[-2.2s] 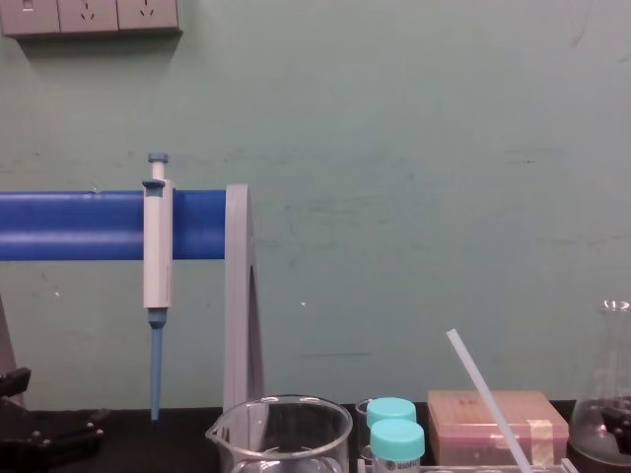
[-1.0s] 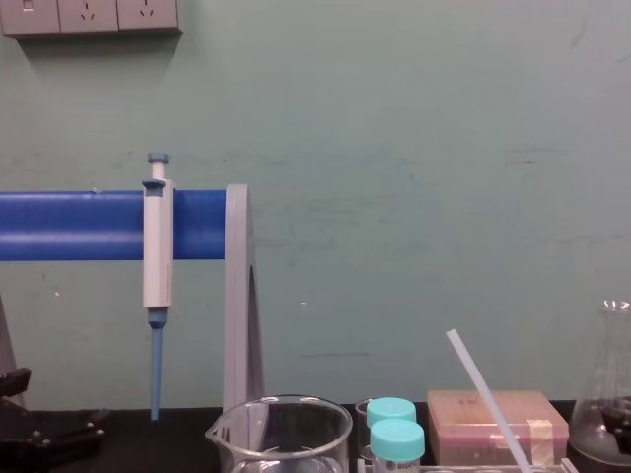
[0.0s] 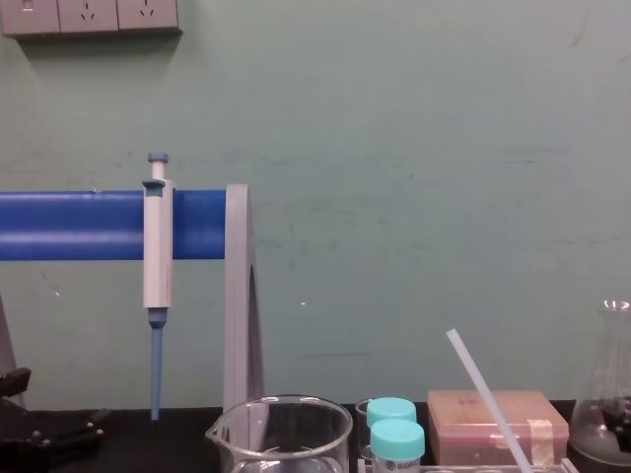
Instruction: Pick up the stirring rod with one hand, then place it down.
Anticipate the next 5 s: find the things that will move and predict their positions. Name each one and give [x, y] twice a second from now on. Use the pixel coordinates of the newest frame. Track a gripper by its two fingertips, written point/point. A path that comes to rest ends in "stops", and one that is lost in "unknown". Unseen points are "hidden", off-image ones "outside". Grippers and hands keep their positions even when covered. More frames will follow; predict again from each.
white translucent stirring rod: [522, 461] [522, 461] [522, 461] [522, 461] [522, 461] [522, 461] [522, 461] [522, 453] [533, 418] [559, 313] [573, 193]
right gripper: [605, 417]/[629, 404] [580, 409]/[613, 387] [539, 432]/[584, 392] [474, 443]/[516, 398] [456, 448]/[500, 400] [460, 440]/[495, 403] [473, 429]/[490, 411] [483, 414]/[489, 406] [499, 375]/[505, 369] [534, 267]/[541, 263] [555, 150]/[562, 147]

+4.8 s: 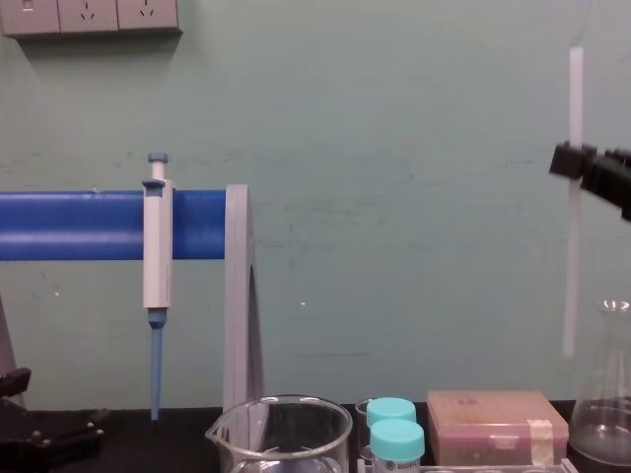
white translucent stirring rod: [573, 202] [574, 178] [572, 189] [576, 190] [576, 195] [574, 199] [571, 201] [571, 202] [573, 201] [572, 203] [570, 212]
right gripper: [555, 160]/[562, 157] [556, 135]/[563, 133] [553, 146]/[560, 143] [556, 148]/[563, 145] [556, 151]/[563, 148] [554, 156]/[561, 153] [551, 158]/[558, 155] [551, 159]/[558, 156] [553, 157]/[560, 155] [552, 160]/[559, 157] [550, 167]/[557, 164]

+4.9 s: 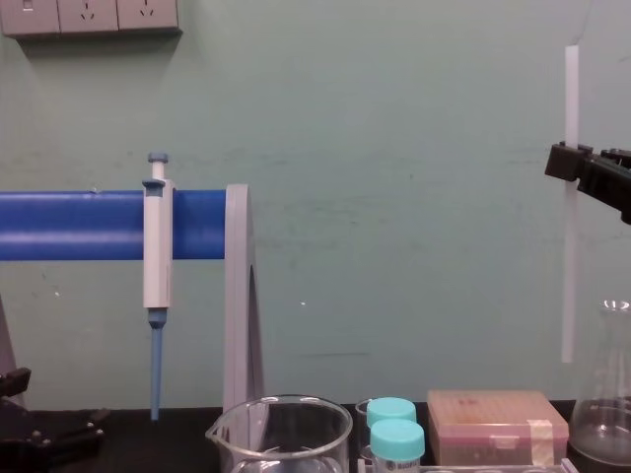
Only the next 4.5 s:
white translucent stirring rod: [570, 205] [569, 241] [575, 323] [563, 359] [555, 392] [551, 431] [548, 444] [543, 453] [534, 456] [526, 460]
right gripper: [550, 161]/[557, 158] [548, 194]/[555, 190] [553, 273]/[559, 269] [541, 307]/[548, 302] [533, 341]/[539, 335] [529, 379]/[535, 373] [525, 394]/[531, 388] [536, 395]/[543, 388] [570, 375]/[579, 367] [605, 355]/[615, 345]

